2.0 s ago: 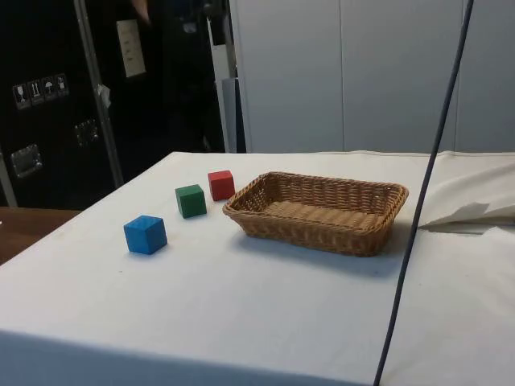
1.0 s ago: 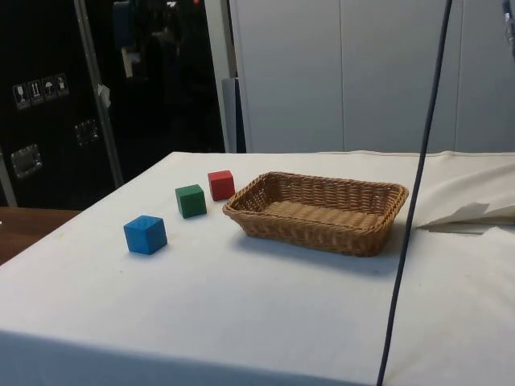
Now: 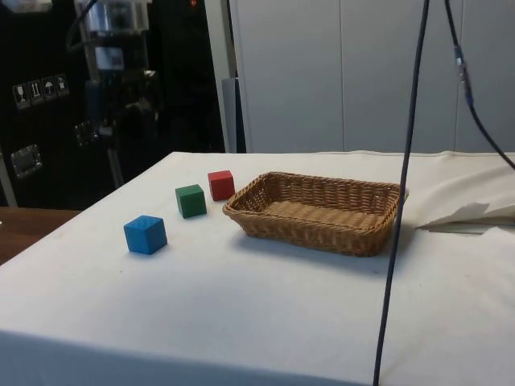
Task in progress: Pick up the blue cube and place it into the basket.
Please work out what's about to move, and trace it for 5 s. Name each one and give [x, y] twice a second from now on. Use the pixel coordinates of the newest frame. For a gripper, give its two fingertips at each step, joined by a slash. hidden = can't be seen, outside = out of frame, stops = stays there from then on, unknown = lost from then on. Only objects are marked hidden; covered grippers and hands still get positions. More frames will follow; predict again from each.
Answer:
blue cube: [146, 235] [146, 235] [146, 235] [146, 235] [146, 235] [146, 235] [148, 228] [151, 215] [155, 198] [160, 167] [165, 143]
robot gripper: [112, 155]/[151, 138] [105, 186]/[144, 164] [115, 207]/[150, 183] [121, 221]/[156, 194] [128, 235]/[161, 206] [133, 247]/[165, 216] [135, 242]/[164, 212] [140, 231]/[163, 205] [144, 216]/[163, 194] [149, 185]/[167, 164] [153, 162]/[172, 142]

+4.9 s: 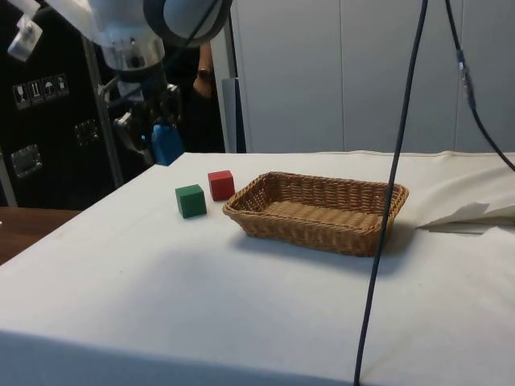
blue cube: [163, 146] [173, 132] [194, 119] [221, 111] [258, 118] [293, 137] [306, 165] [311, 183] [315, 198] [319, 205] [320, 206]
robot gripper: [151, 164]/[171, 144] [160, 151]/[180, 131] [180, 138]/[201, 118] [207, 131]/[227, 111] [245, 135]/[263, 116] [280, 154]/[298, 134] [292, 182]/[309, 161] [296, 198]/[314, 175] [299, 209]/[317, 185] [298, 213]/[321, 188] [287, 197]/[315, 172]

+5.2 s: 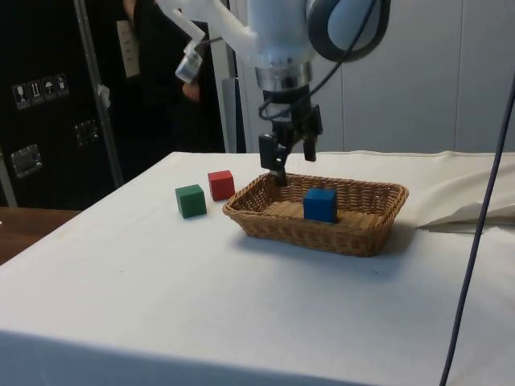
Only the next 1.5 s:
robot gripper: [282, 186]/[311, 161] [261, 166]/[292, 143] [244, 152]/[277, 130] [228, 142]/[265, 121]

